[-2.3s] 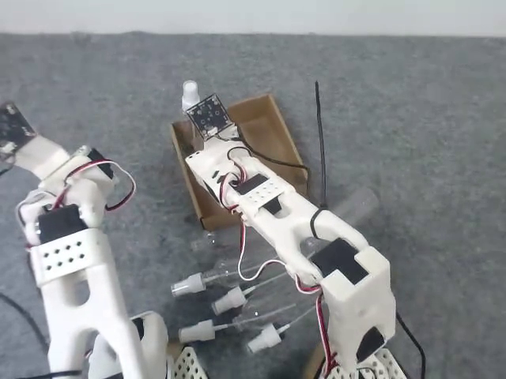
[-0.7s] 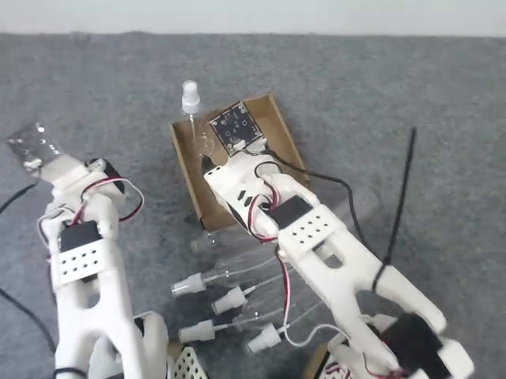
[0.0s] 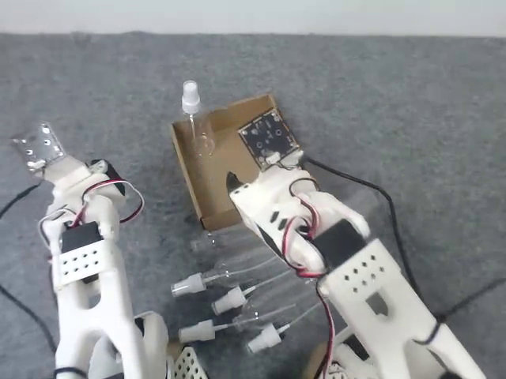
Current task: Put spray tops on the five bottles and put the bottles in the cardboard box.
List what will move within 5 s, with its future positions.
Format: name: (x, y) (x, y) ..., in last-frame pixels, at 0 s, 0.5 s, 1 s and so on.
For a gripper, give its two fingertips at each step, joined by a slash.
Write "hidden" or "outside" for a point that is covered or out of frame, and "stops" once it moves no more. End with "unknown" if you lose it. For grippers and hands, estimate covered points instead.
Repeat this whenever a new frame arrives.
right gripper: (229, 172)/(264, 156) (255, 193)/(289, 173) (278, 208)/(304, 182) (301, 223)/(319, 192) (321, 236)/(332, 199) (327, 238)/(333, 202) (333, 239)/(334, 203) (334, 233)/(340, 201) (334, 229)/(345, 200) (340, 230)/(342, 199) (342, 231)/(339, 199)

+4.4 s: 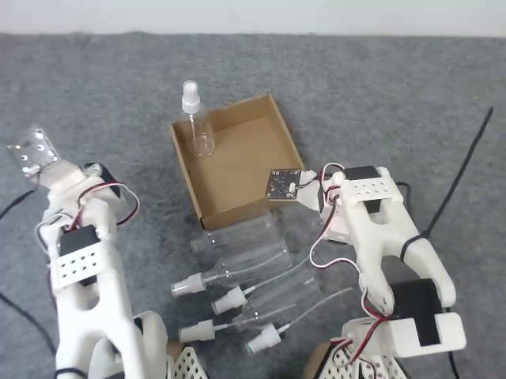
clear plastic bottle: (350, 213) (349, 213) hidden hidden (353, 209) (345, 207) (339, 206) stops
right gripper: (340, 230)/(342, 199) (342, 230)/(340, 199) (340, 228)/(342, 197) (331, 217)/(355, 194) (324, 203)/(363, 191) (320, 193)/(362, 189) (316, 193)/(357, 189) (314, 203)/(355, 196) (314, 210)/(353, 200) (316, 213)/(353, 204) (318, 212)/(353, 205)

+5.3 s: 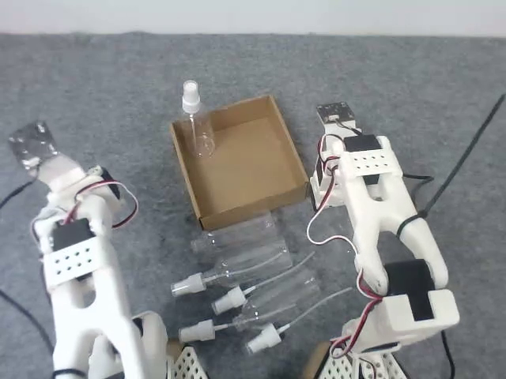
white spray top with tube: (215, 277) (215, 277) (215, 277) (215, 277) (215, 277) (215, 277) (215, 277) (213, 273) (211, 271) (200, 264) (191, 259)
clear plastic bottle: (248, 265) (248, 265) (248, 265) (248, 265) (248, 265) (248, 265) (248, 265) (248, 263) (248, 264) (250, 269) (250, 276)
clear plastic bottle: (280, 301) (280, 301) (280, 301) (280, 301) (280, 301) (280, 301) (280, 301) (280, 301) (281, 303) (284, 314) (286, 320)
white spray top with tube: (253, 288) (253, 288) (253, 288) (253, 288) (253, 288) (253, 288) (253, 288) (253, 288) (254, 290) (258, 300) (260, 306)
white spray top with tube: (288, 325) (288, 325) (288, 325) (288, 325) (288, 325) (288, 325) (288, 325) (288, 325) (289, 328) (293, 339) (297, 353)
left gripper: (96, 182)/(109, 178) (99, 195)/(120, 190) (125, 215)/(161, 222) (139, 232)/(169, 254) (148, 248)/(170, 271) (157, 263)/(172, 288) (173, 270)/(183, 292) (182, 274)/(189, 290) (179, 270)/(186, 287) (164, 256)/(176, 281) (129, 241)/(149, 263)
right gripper: (319, 209)/(353, 203) (327, 204)/(360, 201) stops

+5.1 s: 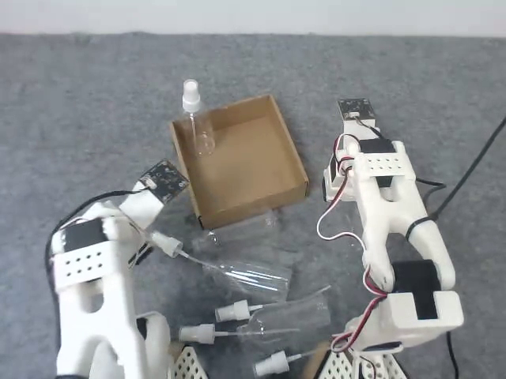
white spray top with tube: (190, 257) (190, 257) (190, 257) (190, 257) (190, 257) (190, 257) (189, 261) (188, 266) (186, 271) (177, 261) (165, 243)
clear plastic bottle: (250, 278) (250, 278) (250, 278) (250, 278) (250, 278) (250, 278) (247, 282) (243, 288) (238, 295) (234, 295) (232, 291)
clear plastic bottle: (286, 321) (286, 321) (286, 321) (286, 321) (286, 321) (286, 321) (287, 323) (287, 328) (288, 332) stops
white spray top with tube: (260, 306) (260, 306) (260, 306) (260, 306) (260, 306) (260, 306) (260, 310) (261, 316) (261, 322) stops
left gripper: (122, 238)/(142, 259) (119, 238)/(145, 248) (131, 231)/(164, 233) (137, 229)/(168, 224) (140, 230)/(170, 221) (143, 234)/(169, 226) (147, 238)/(170, 231) (154, 240)/(173, 234) (162, 242)/(177, 237) (153, 231)/(167, 224) (138, 212)/(152, 203)

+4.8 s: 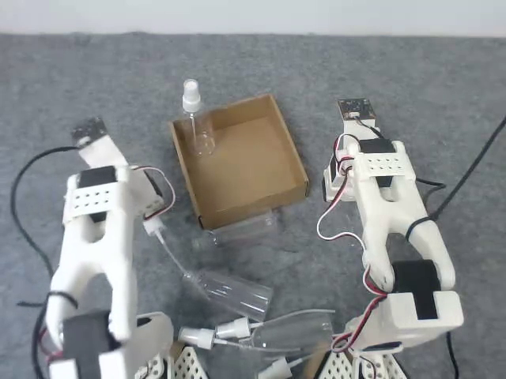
clear plastic bottle: (348, 212) (348, 212) (348, 212) (351, 213) (354, 211) (348, 206) (340, 201) (331, 195) (317, 198) (301, 204) (285, 208)
white spray top with tube: (168, 249) (161, 232) (155, 215) (152, 216) (151, 213) (151, 201) (153, 187) (154, 174) (172, 168) (185, 158) (187, 149)
left gripper: (142, 219)/(157, 210) (132, 202)/(146, 193) (122, 186)/(135, 176) (109, 184)/(122, 172) (105, 182)/(118, 170) (103, 172)/(115, 160) (101, 159)/(112, 147) (98, 147)/(108, 134) (117, 140)/(128, 126) (127, 129)/(139, 115) (123, 118)/(137, 105)
right gripper: (330, 201)/(362, 199) (330, 201)/(362, 199) (330, 201)/(362, 199) (331, 199)/(366, 197) (333, 195)/(369, 193) (326, 193)/(363, 189) (318, 192)/(355, 186) (310, 190)/(346, 182) (295, 196)/(331, 185) (277, 205)/(313, 190) (261, 212)/(294, 192)

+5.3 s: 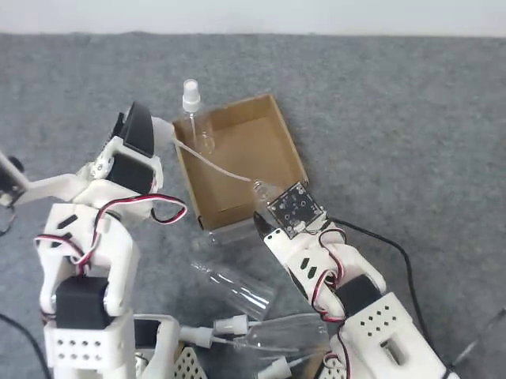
clear plastic bottle: (280, 206) (274, 209) (268, 212) (263, 214) (263, 214) (263, 214) (263, 215) (264, 215) (267, 216) (274, 216) (276, 212)
white spray top with tube: (187, 149) (189, 156) (191, 163) (196, 171) (217, 184) (236, 195) (243, 199) (247, 200) (254, 201) (258, 202) (258, 197)
left gripper: (123, 118)/(137, 105) (128, 125)/(141, 113) (133, 132)/(145, 120) (143, 139)/(155, 128) (172, 146)/(186, 139) (199, 158)/(214, 151) (208, 160)/(223, 155) (216, 163)/(234, 160) (220, 170)/(249, 166) (206, 173)/(252, 166) (197, 172)/(243, 163)
right gripper: (255, 212)/(287, 190) (251, 215)/(280, 191) (246, 219)/(274, 192) (242, 221)/(269, 193) (242, 221)/(269, 193) (241, 222)/(268, 193) (241, 223)/(268, 194) (242, 223)/(269, 195) (245, 222)/(273, 194) (248, 219)/(278, 190) (247, 212)/(278, 186)

